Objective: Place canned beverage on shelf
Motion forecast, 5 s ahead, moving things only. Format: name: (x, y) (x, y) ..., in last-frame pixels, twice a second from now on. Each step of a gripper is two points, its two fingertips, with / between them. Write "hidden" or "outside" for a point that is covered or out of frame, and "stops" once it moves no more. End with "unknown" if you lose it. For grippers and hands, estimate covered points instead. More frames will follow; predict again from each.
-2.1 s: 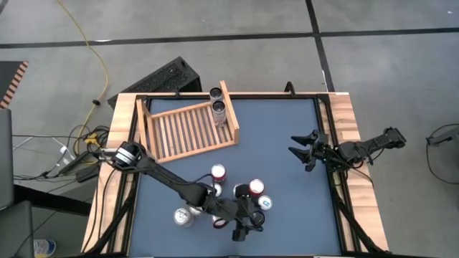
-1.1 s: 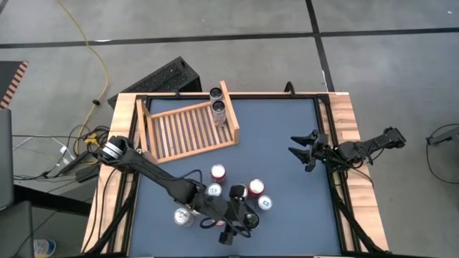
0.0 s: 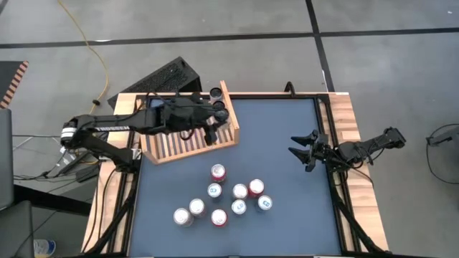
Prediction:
robot's left gripper: (221, 108)/(226, 120) (218, 115)/(221, 125) (218, 111)/(220, 121) (222, 113)/(224, 123) (222, 113)/(224, 122) (224, 116)/(226, 125) (224, 115)/(226, 125) (223, 117)/(225, 128) (214, 114)/(217, 126) (221, 137)/(221, 142) (224, 136)/(224, 136)

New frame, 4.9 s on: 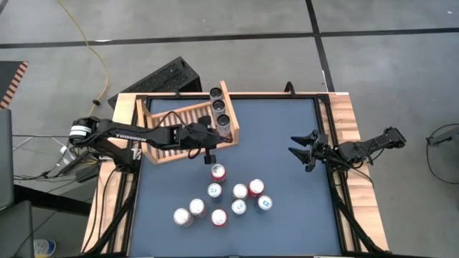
robot's left gripper: (224, 138)/(224, 138) (223, 131)/(223, 131) (220, 126)/(220, 126) (220, 129)/(220, 129) (218, 140)/(218, 140) (217, 177)/(215, 186) (206, 178)/(204, 193) (215, 195)/(212, 209) (233, 194)/(228, 211) (245, 199)/(241, 217) (247, 201)/(243, 218)
robot's right gripper: (289, 148)/(291, 138) (289, 148)/(291, 138) (289, 148)/(291, 138) (289, 148)/(291, 138) (290, 148)/(291, 138) (290, 150)/(291, 139) (292, 141)/(294, 128) (273, 156)/(276, 140) (271, 158)/(273, 143) (270, 154)/(273, 139) (267, 157)/(271, 142)

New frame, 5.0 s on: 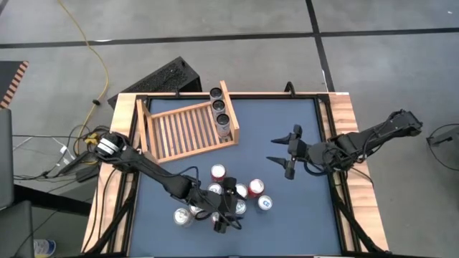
slim blue and silver can: (239, 208) (239, 208) (239, 208) (240, 210) (237, 201) (208, 138) (199, 104) stops
robot's left gripper: (247, 201)/(243, 218) (244, 200)/(241, 216) (243, 201)/(241, 214) (245, 203)/(242, 216) (242, 191)/(239, 206) (209, 125)/(211, 140) (198, 92)/(201, 104) (196, 90)/(198, 100) (198, 94)/(200, 103) stops
robot's right gripper: (267, 157)/(271, 142) (263, 159)/(266, 145) (263, 159)/(266, 145) (263, 159)/(267, 145) (264, 159)/(268, 145) (264, 159)/(268, 145) (265, 159)/(269, 145) (265, 153)/(269, 140) (265, 148)/(270, 135) (265, 144)/(271, 132) (265, 141)/(272, 129)

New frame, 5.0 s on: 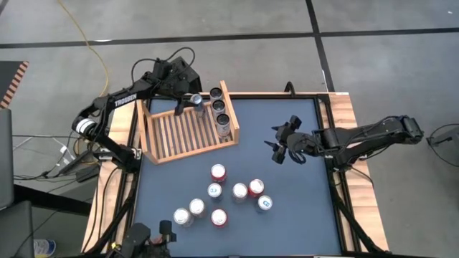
robot's left gripper: (199, 94)/(199, 103) (200, 95)/(199, 104) (200, 95)/(199, 104) (200, 95)/(200, 105) (200, 94)/(200, 104) (201, 93)/(201, 104) (201, 90)/(202, 101) (197, 85)/(199, 97) (188, 99)/(189, 102) (188, 102)/(188, 102) (192, 101)/(192, 101)

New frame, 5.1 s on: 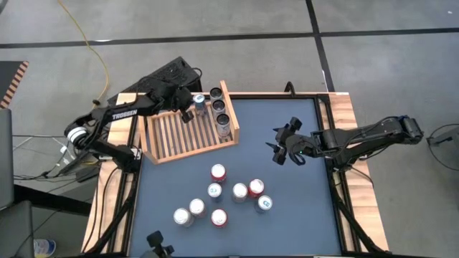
robot's left gripper: (193, 102)/(193, 102) (188, 99)/(188, 99) (195, 125)/(195, 130) (209, 162)/(206, 176) (223, 182)/(220, 196) (221, 183)/(218, 196) (219, 183)/(216, 196) (217, 185)/(213, 197) (212, 184)/(209, 192) (206, 181)/(202, 188) (205, 182)/(202, 187)
robot's right gripper: (267, 142)/(273, 130) (267, 142)/(273, 130) (265, 147)/(270, 135) (264, 147)/(269, 135) (263, 149)/(268, 137) stops

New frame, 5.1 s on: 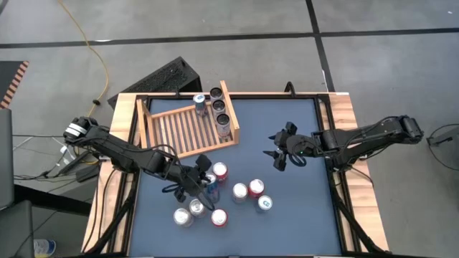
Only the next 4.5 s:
slim blue and silver can: (212, 188) (209, 188) (206, 184) (203, 177) (203, 175) (203, 176) (204, 175) (205, 175) (204, 174) hidden
robot's left gripper: (205, 182)/(202, 186) (206, 183)/(202, 187) (208, 187)/(205, 191) (209, 169)/(208, 174) (199, 156)/(195, 165) (200, 161)/(193, 170) (203, 163)/(195, 170) (205, 163)/(196, 171) (201, 161)/(193, 168) (198, 154)/(189, 159)

